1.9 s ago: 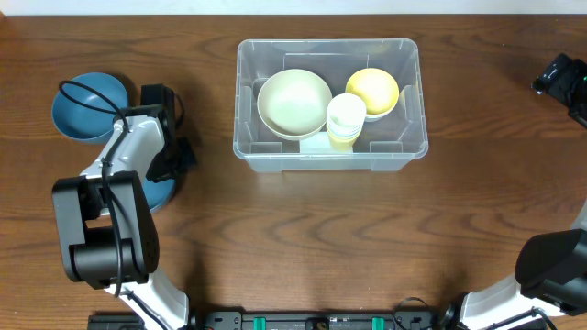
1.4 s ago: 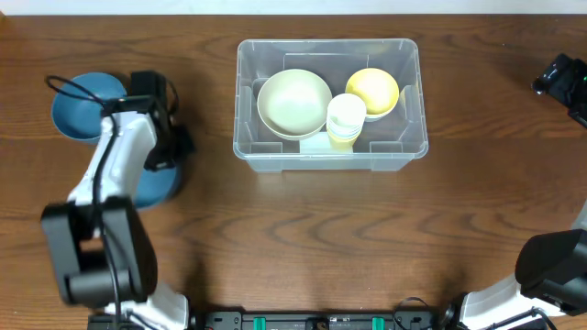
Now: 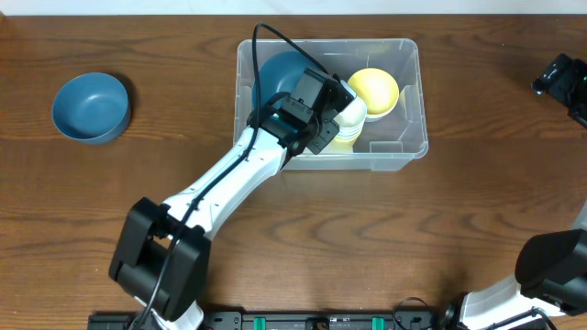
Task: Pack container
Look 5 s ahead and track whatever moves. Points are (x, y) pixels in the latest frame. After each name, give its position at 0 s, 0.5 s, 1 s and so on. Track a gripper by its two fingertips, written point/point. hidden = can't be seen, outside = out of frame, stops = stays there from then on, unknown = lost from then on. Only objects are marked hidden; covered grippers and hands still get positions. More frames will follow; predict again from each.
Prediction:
blue bowl: (90, 107) (90, 107) (90, 107) (90, 107) (90, 107) (90, 107) (84, 113) (83, 112) (166, 82) (240, 65) (276, 77)
robot's left gripper: (321, 119)/(321, 119) (307, 97)/(329, 117) (278, 73)/(306, 91) (115, 41)/(156, 41) (90, 70)/(121, 66) (114, 97)/(139, 94) (124, 107)/(126, 107) (126, 100)/(126, 99) (195, 43)/(196, 43) (295, 93)/(296, 94) (315, 99)/(316, 100)

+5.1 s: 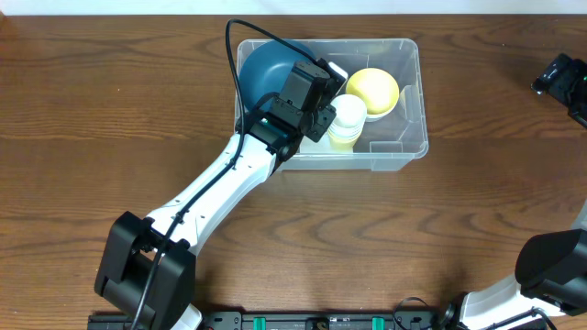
blue bowl: (279, 79) (294, 96) stops
robot's left gripper: (317, 100)/(318, 101) (303, 84)/(326, 100) (245, 59)/(296, 82) (158, 138)/(222, 161) (77, 253)/(149, 257) (114, 188)/(174, 185) (154, 173)/(204, 173) (165, 185)/(212, 185) stops
robot's right gripper: (545, 87)/outside (545, 87)/outside (545, 87)/outside (545, 87)/outside (545, 87)/outside (545, 87)/outside (545, 87)/outside (545, 87)/outside (545, 87)/outside (533, 84)/(580, 115) (446, 110)/(502, 125)

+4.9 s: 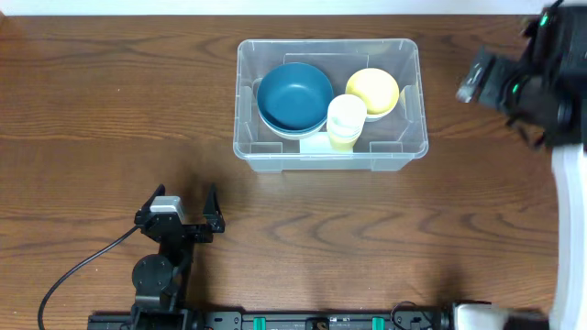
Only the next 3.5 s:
robot's right gripper: (463, 82)/(519, 101) (433, 131)/(482, 139) (429, 171)/(479, 167) (425, 182)/(475, 178) stops

